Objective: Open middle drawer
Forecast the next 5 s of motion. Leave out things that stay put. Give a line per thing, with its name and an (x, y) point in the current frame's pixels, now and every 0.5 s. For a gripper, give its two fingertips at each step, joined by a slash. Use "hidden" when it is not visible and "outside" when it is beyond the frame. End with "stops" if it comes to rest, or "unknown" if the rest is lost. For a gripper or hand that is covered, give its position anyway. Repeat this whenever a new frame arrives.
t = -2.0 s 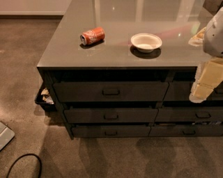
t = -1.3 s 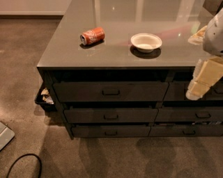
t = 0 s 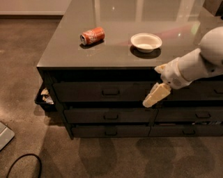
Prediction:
robot gripper: (155, 68)/(145, 105) (150, 78)/(139, 110) (147, 82)/(137, 113) (143, 88)/(133, 117) (137, 99)/(127, 125) (134, 104)/(122, 127) (131, 105)/(117, 126) (129, 105)/(115, 124) (128, 106)/(115, 122) (127, 107)/(117, 118) (125, 108)/(122, 113)

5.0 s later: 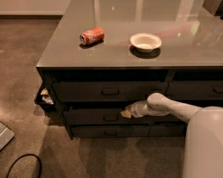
dark gray drawer with metal handle: (110, 116) (110, 118) (110, 120) (111, 121) (111, 123) (111, 125) (110, 130) stops
robot gripper: (125, 108)/(122, 113) (126, 111)/(122, 118) (127, 114)/(123, 122) (129, 117)/(123, 128) (132, 120)/(123, 134) (133, 125)/(123, 140) (130, 135)/(126, 143) (128, 137)/(128, 138) (131, 138)/(131, 140) (136, 137)/(134, 144) (141, 126)/(132, 145)

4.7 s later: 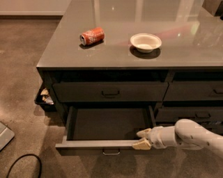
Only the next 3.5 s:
robot gripper: (137, 133)/(133, 146) (143, 122)/(131, 145) (139, 121)/(129, 139) (131, 125)/(128, 131) (128, 129)/(128, 130) (129, 133)/(129, 134) (129, 135)/(129, 137) (129, 136)/(129, 138)

